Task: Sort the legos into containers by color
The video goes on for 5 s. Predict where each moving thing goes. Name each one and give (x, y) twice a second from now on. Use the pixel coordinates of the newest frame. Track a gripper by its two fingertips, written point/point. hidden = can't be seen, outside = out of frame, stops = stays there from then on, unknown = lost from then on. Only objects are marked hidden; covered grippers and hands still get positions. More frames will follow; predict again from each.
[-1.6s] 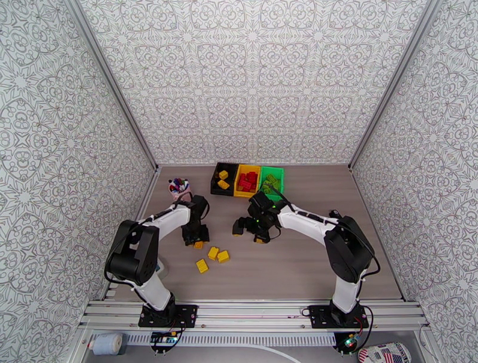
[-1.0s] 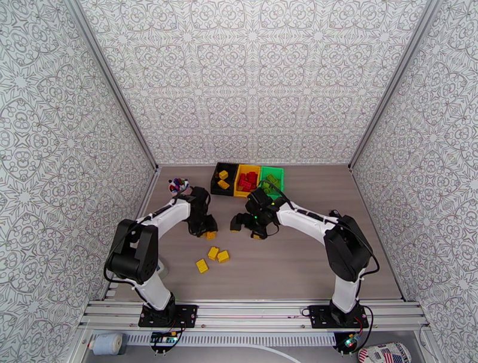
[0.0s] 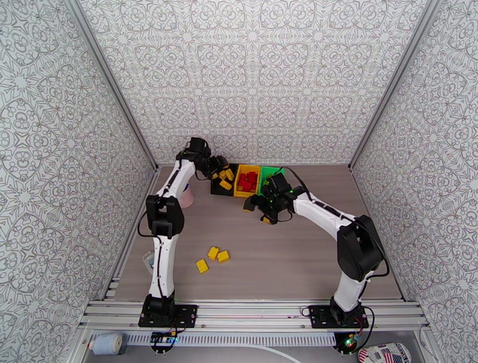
yellow lego brick: (223, 256) (223, 256) (223, 256) (223, 256) (223, 257) (223, 258) (225, 248) (229, 211) (226, 179) (229, 180) (229, 184)
left gripper: (214, 177)/(226, 167) (214, 201)/(229, 195) (214, 225)/(231, 223) (214, 249)/(233, 252) (214, 254)/(231, 259) (216, 255)/(229, 261) (219, 246)/(231, 248) (223, 211)/(233, 208) (220, 181)/(230, 174) (216, 177)/(230, 168) (206, 197)/(228, 190)
right gripper: (247, 211)/(266, 222) (250, 222)/(269, 232) (254, 233)/(272, 242) (257, 244)/(276, 252) (271, 255)/(290, 267) (273, 255)/(292, 268) (262, 244)/(281, 256) (245, 219)/(262, 229) (253, 211)/(270, 222) (259, 212)/(275, 223) (250, 220)/(268, 230)

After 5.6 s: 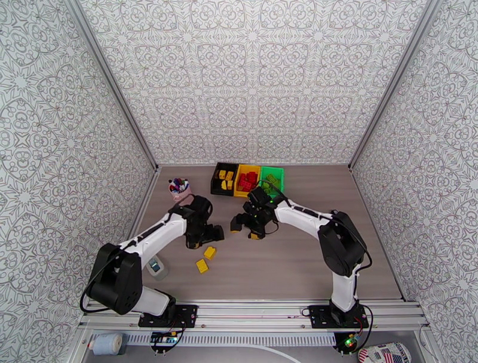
yellow lego brick: (210, 252) (210, 253) (213, 254) (214, 254) (214, 233) (216, 207) (221, 185) (221, 175) stops
left gripper: (193, 246)/(220, 238) (200, 251)/(223, 245) (205, 253)/(222, 251) (208, 253)/(220, 251) (208, 234)/(219, 229) (210, 210)/(219, 203) (214, 188)/(224, 181) (215, 176)/(226, 167) (206, 188)/(224, 175) (193, 230)/(216, 217) (190, 270)/(215, 258)
right gripper: (235, 231)/(254, 238) (244, 241)/(264, 248) (244, 241)/(265, 248) (238, 233)/(259, 240) (238, 222)/(258, 230) (243, 216)/(262, 224) (251, 216)/(270, 225) (252, 218)/(271, 227) (249, 216)/(268, 226) (242, 220)/(262, 228) (243, 234)/(265, 240)

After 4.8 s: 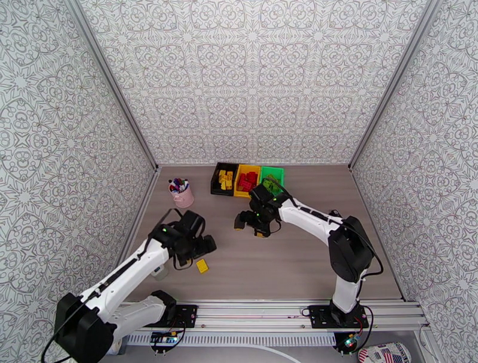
yellow lego brick: (202, 266) (202, 266) hidden hidden (212, 234) (222, 190) (223, 183) stops
left gripper: (188, 261)/(213, 249) (191, 277)/(214, 265) (192, 281)/(208, 269) (198, 270)/(211, 260) (206, 237)/(217, 229) (214, 189)/(225, 181) (208, 183)/(227, 171) (175, 189)/(204, 185) (156, 202)/(188, 201) (158, 220)/(185, 217) (155, 216)/(182, 208)
right gripper: (238, 229)/(260, 235) (249, 240)/(271, 246) (258, 249)/(279, 256) (257, 249)/(278, 255) (251, 233)/(272, 241) (247, 205)/(266, 215) (258, 197)/(276, 208) (289, 195)/(311, 205) (308, 197)/(334, 206) (310, 203)/(338, 208) (312, 199)/(343, 204)

